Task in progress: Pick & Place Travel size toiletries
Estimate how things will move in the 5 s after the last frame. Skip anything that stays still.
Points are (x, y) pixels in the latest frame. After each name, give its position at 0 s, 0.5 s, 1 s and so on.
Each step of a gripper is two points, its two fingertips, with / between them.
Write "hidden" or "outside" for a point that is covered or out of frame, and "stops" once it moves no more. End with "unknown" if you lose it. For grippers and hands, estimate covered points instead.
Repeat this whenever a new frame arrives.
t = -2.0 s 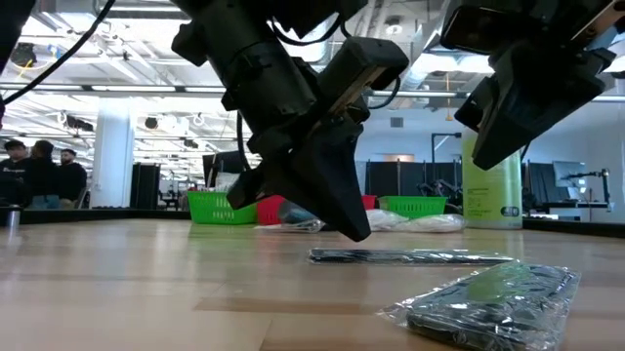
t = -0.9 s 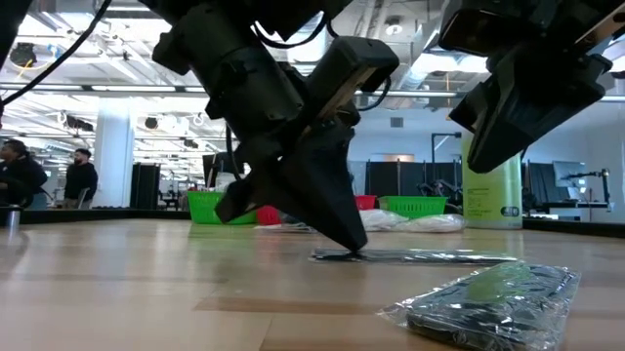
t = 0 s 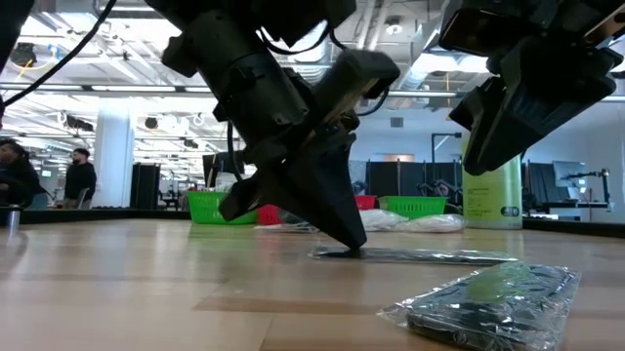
black comb in clear wrapper: (412, 255) (410, 253) (411, 253) (406, 246) (398, 235) (394, 228) (394, 228) (394, 229) (388, 164) (399, 134) (388, 146)
robot's left gripper: (360, 246)/(360, 246) (354, 248)/(354, 248) (375, 212)/(375, 212) (344, 234)/(344, 234) (334, 264)/(334, 264) (332, 267)/(332, 267) (336, 266)/(336, 266) (338, 265)/(338, 265) (355, 77)/(355, 77) (318, 13)/(318, 13) (311, 26)/(311, 26)
robot's right gripper: (484, 167)/(470, 175) (486, 169)/(470, 175) (477, 169)/(462, 175) (476, 169)/(462, 174) (473, 170)/(457, 173) (439, 190)/(414, 187) (464, 255)/(432, 242) (453, 250)/(448, 248) (448, 207)/(447, 207) (411, 135)/(411, 135) (410, 161)/(411, 161)

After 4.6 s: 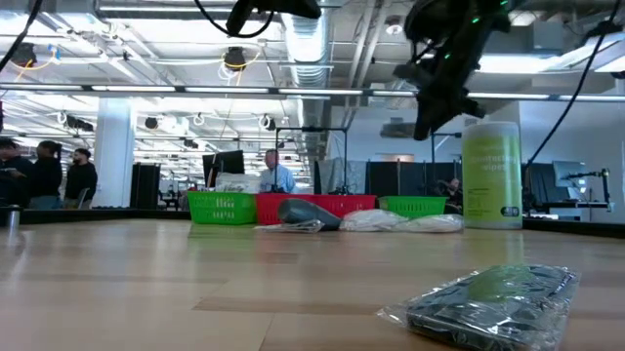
black comb in clear wrapper: (402, 131) (384, 150) (366, 169) (348, 188) (347, 190) (346, 192) (345, 195) (345, 197) (346, 200) (346, 200) hidden
robot's left gripper: (320, 14)/(320, 14) (307, 30)/(307, 30) (294, 45)/(294, 45) (293, 46)/(293, 46) (292, 46)/(293, 46) (292, 42)/(292, 42) (290, 44)/(290, 44) stops
robot's right gripper: (416, 139)/(416, 139) (397, 161)/(398, 161) (357, 179)/(357, 179) (359, 188)/(359, 188) (357, 187)/(360, 188) (357, 187)/(362, 188) (354, 185)/(360, 186) (355, 190)/(361, 191) (361, 191)/(361, 191) (349, 188)/(349, 188) (347, 186)/(355, 190)

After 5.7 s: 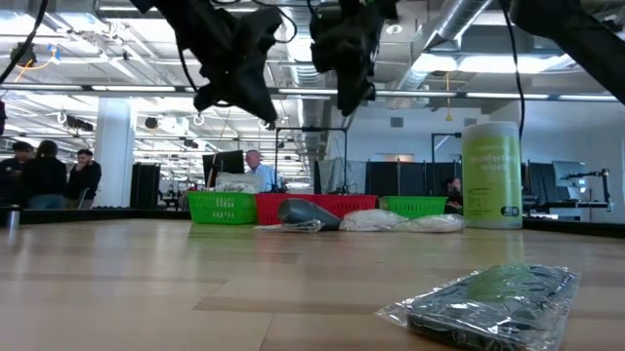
gray travel bottle: (308, 214) (308, 214) (308, 214) (307, 214) (307, 214) (311, 211) (318, 203) (300, 136) (269, 137) (280, 173) (277, 187)
robot's left gripper: (275, 120)/(275, 119) (293, 129)/(307, 115) (307, 170)/(326, 166) (295, 209)/(313, 211) (297, 213)/(314, 213) (297, 233)/(311, 235) (301, 216)/(313, 215) (281, 141)/(296, 134) (261, 152)/(277, 147) (268, 184)/(282, 186) (265, 195)/(279, 198)
robot's right gripper: (341, 110)/(344, 117) (353, 46)/(354, 57) (365, 23)/(369, 40) outside/(370, 29) outside/(364, 32) outside/(364, 32) outside/(364, 32) outside/(359, 26) outside/(352, 18) outside/(356, 21) outside/(355, 18)

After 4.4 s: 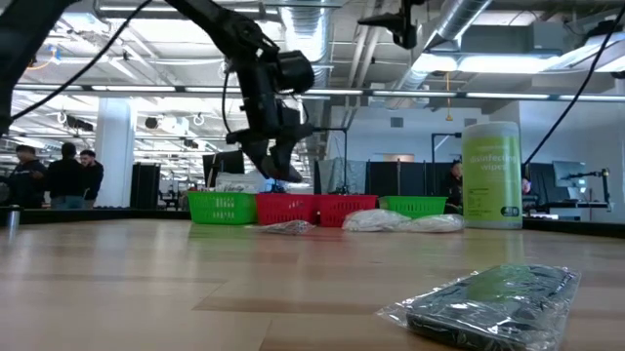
gray travel bottle: (281, 171) (277, 184) (274, 195) hidden hidden hidden hidden hidden hidden hidden hidden
robot's left gripper: (270, 178)/(285, 178) (266, 195)/(280, 198) (268, 195)/(285, 198) (264, 192)/(280, 197) (287, 153)/(287, 153) (281, 167)/(281, 167) (245, 195)/(245, 195) (215, 198)/(215, 198) (226, 200)/(226, 200) (245, 192)/(245, 192) (262, 187)/(262, 187)
robot's right gripper: outside/(356, 20) outside/(356, 18) outside/(355, 17) outside/(355, 17) outside/(355, 17) outside/(355, 17) outside/(355, 17) outside/(355, 17) outside/(356, 19) outside/(357, 20) (373, 5)/(377, 43)

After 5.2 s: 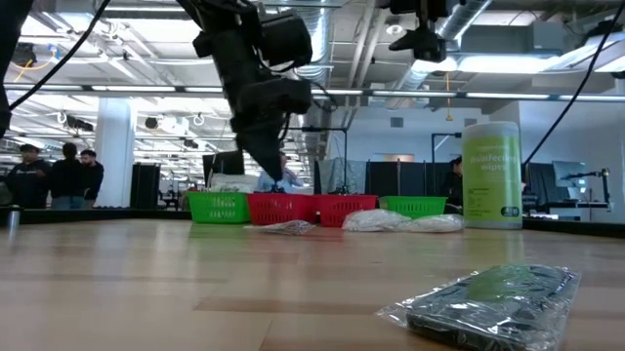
robot's left gripper: (279, 181)/(279, 181) (283, 193)/(276, 192) (289, 200)/(279, 201) (292, 199)/(282, 199) (292, 201)/(282, 201) (272, 222)/(259, 223) stops
robot's right gripper: (382, 8)/(388, 48) outside/(390, 33) outside/(387, 18) outside/(388, 8) outside outside outside outside outside outside (391, 5)/(409, 41)

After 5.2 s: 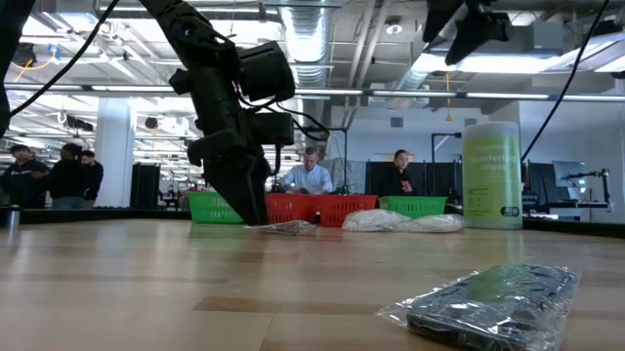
small clear plastic packet: (283, 227) (283, 227) (283, 227) (283, 227) (282, 227) (279, 227) (272, 217) (261, 217) (253, 226) stops
robot's left gripper: (265, 224)/(255, 225) (263, 225)/(255, 226) (264, 212)/(258, 213) (277, 202)/(265, 207) (274, 228)/(258, 236) (265, 230)/(254, 237) (255, 229)/(254, 230) (276, 157)/(276, 157) (278, 154)/(278, 154) (269, 167)/(271, 161) (266, 208)/(274, 210)
robot's right gripper: (424, 44)/(444, 67) (428, 47)/(445, 69) (424, 48)/(439, 69) (394, 11)/(401, 45) outside outside outside outside stops

